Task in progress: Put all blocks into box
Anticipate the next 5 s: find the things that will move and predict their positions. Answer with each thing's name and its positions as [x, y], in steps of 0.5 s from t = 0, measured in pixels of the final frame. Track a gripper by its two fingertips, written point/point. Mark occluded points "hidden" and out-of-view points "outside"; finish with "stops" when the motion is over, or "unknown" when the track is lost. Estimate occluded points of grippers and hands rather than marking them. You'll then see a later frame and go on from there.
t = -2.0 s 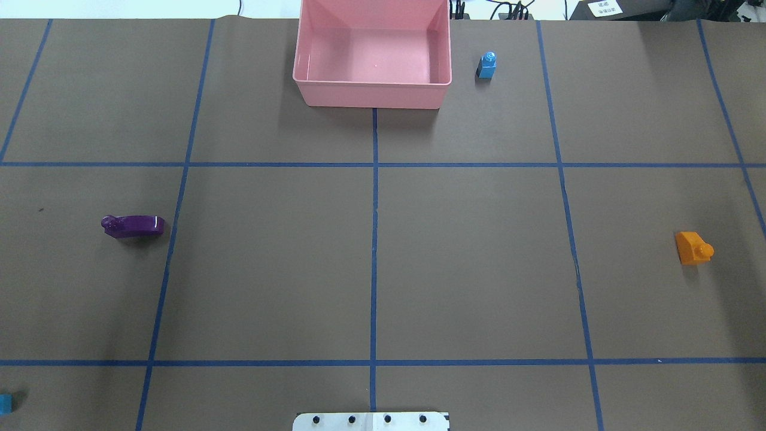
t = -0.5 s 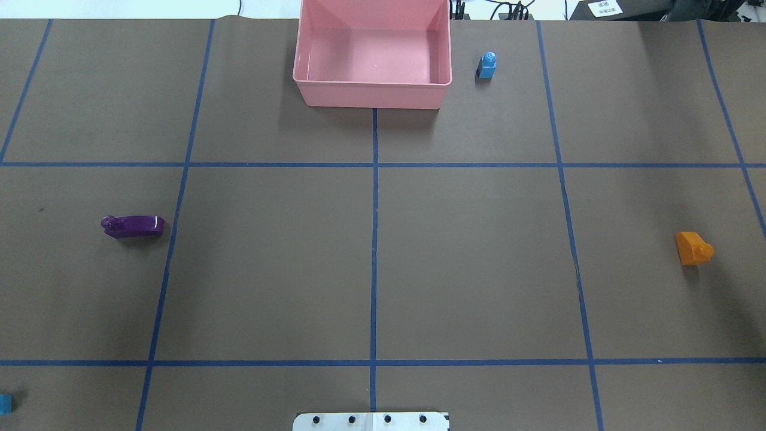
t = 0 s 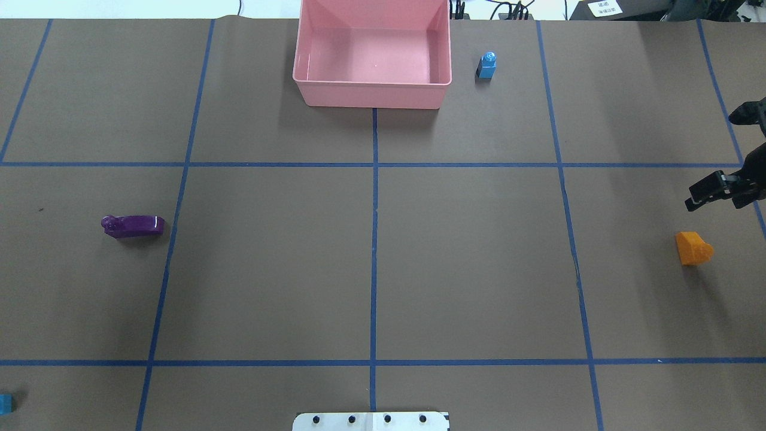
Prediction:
orange block: [694, 248] [694, 248] [694, 248] [696, 249] [717, 217] [739, 185] [725, 143] [686, 101] [626, 61] [550, 39] [494, 27]
robot's left gripper: outside outside outside outside outside outside [6, 161]/[29, 195] [65, 179]/[78, 219] [104, 191]/[115, 230] [118, 198]/[128, 236] [129, 205]/[139, 241]
robot's right gripper: [689, 207]/[733, 204] [678, 225]/[721, 222] [672, 244]/[713, 240] [677, 251]/[709, 249] [692, 240]/[707, 239] [727, 192]/[745, 192] [721, 150]/[738, 151] [679, 105]/[696, 108] [615, 64]/[631, 68] [542, 41]/[559, 45] [486, 28]/[504, 32]

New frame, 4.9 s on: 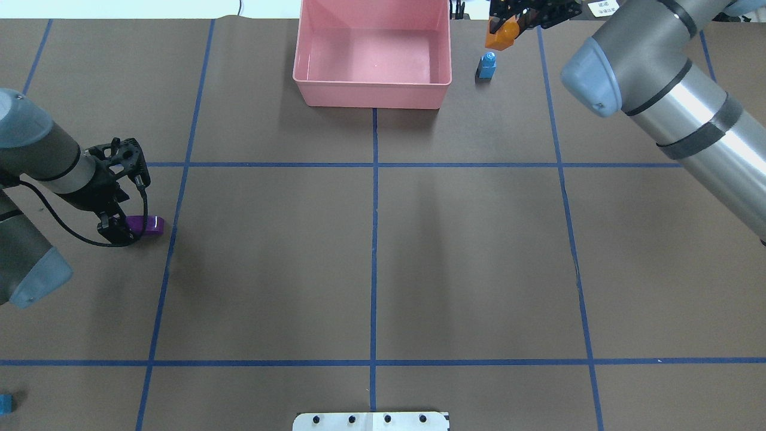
orange block: [503, 31] [464, 12] [439, 23] [424, 40] [413, 67] [404, 79] stops
purple block: [134, 226] [134, 226] [134, 226] [134, 226] [134, 226] [135, 226] [137, 224] [149, 210] [183, 179] [232, 135] [263, 98]
robot's left gripper: [127, 203]/[137, 240] [129, 208]/[139, 244] [127, 209]/[137, 245] [125, 211]/[134, 247] [124, 211]/[134, 247] [126, 214]/[135, 247] [132, 224]/[136, 237] [139, 209]/[147, 222] [175, 181]/[189, 190] [227, 139]/[244, 144] [257, 105]/[274, 109]
robot's right gripper: [493, 30]/[511, 35] [454, 9]/[472, 13] [423, 20]/[440, 23] [413, 44]/[429, 45] [409, 51]/[428, 53] [399, 26]/[442, 31] outside outside [474, 15]/[518, 15] [497, 31]/[538, 28] [483, 54]/[521, 50]

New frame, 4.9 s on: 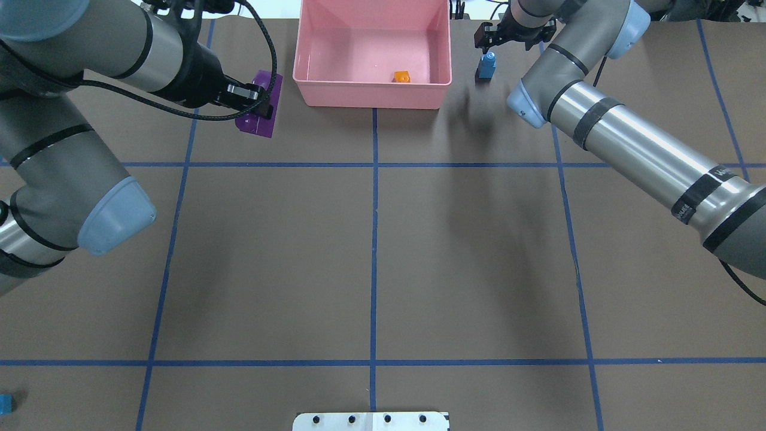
purple block: [260, 103] [276, 81] [305, 51] [320, 36] [340, 24] [358, 16] [356, 30] [361, 53] [366, 73] stops
small blue block: [486, 66] [486, 66] [486, 66] [486, 67] [499, 33] [510, 4] hidden hidden hidden hidden hidden
robot's left gripper: [253, 110]/[270, 114] [278, 79]/[296, 82] [297, 59]/[315, 61] [309, 43]/[328, 45] [324, 36]/[342, 36] [349, 13]/[366, 13] [346, 27]/[363, 27] [331, 25]/[373, 25] [306, 19]/[351, 21] [213, 59]/[255, 65] [127, 123]/[168, 133]
robot's right gripper: [486, 51]/[525, 48] [475, 59]/[512, 54] [476, 64]/[510, 59] [476, 71]/[502, 68] [484, 58]/[498, 57] outside outside outside outside [414, 24]/[430, 22] [399, 40]/[415, 37]

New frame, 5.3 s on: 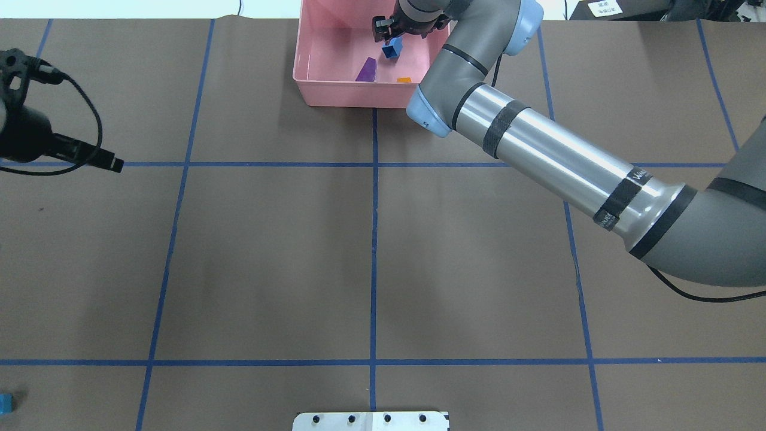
robot's left gripper: [84, 156]/[125, 167] [20, 206]/[62, 224] outside outside outside outside outside outside outside outside outside
robot's right gripper: [389, 41]/[420, 35] [380, 19]/[423, 16] [421, 17]/[469, 20] [528, 48]/[575, 52] [612, 75]/[658, 79] [666, 92]/[711, 95] [692, 100]/[739, 102] [734, 116]/outside [758, 130]/outside outside outside

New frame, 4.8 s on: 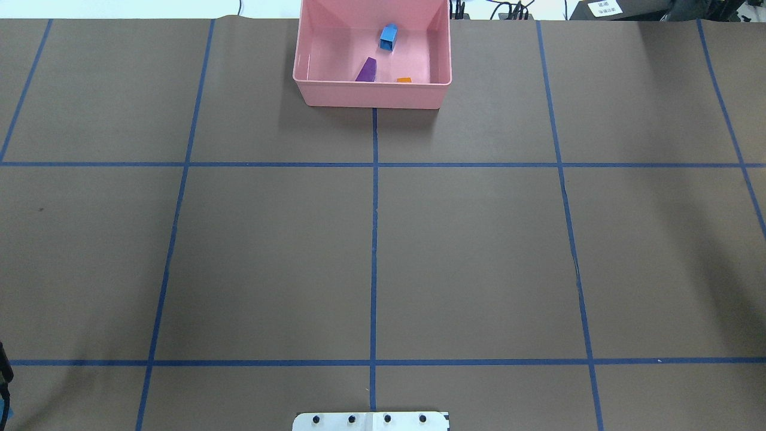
long blue block: [2, 411] [7, 391] [18, 365] [36, 322] [63, 273] [91, 232] [123, 188] [156, 148] [215, 91] [286, 48] [348, 30]
robot's left gripper: outside outside/[2, 411] [21, 354]/[30, 367] [44, 303]/[54, 313] [64, 264]/[75, 273] [95, 218]/[107, 225] [129, 170]/[142, 176] [159, 133]/[174, 138] [219, 71]/[237, 72] [269, 27]/[288, 24] [336, 18]/[352, 11]

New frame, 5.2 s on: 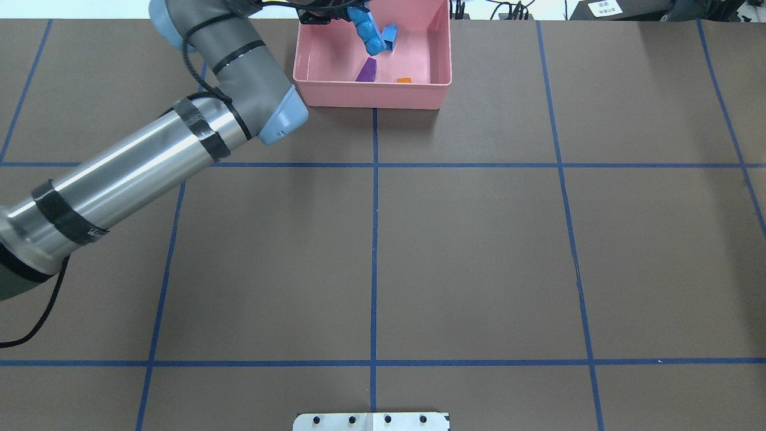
long blue block: [365, 28] [361, 51] [322, 65] stops
green block: hidden hidden hidden [753, 14] [587, 16] [483, 15] [432, 24] [417, 34] stops
robot's left gripper: [349, 18]/[364, 10] [343, 32]/[361, 18] [303, 38]/[338, 12] [215, 11]/outside [67, 24]/[112, 13] outside outside outside outside outside outside
robot's right gripper: outside outside outside [737, 0]/outside [574, 8]/[594, 6] [474, 8]/[491, 6] [421, 21]/[437, 20] [402, 23]/[431, 23] [470, 16]/[516, 13] [613, 64]/[660, 52] [731, 105]/outside

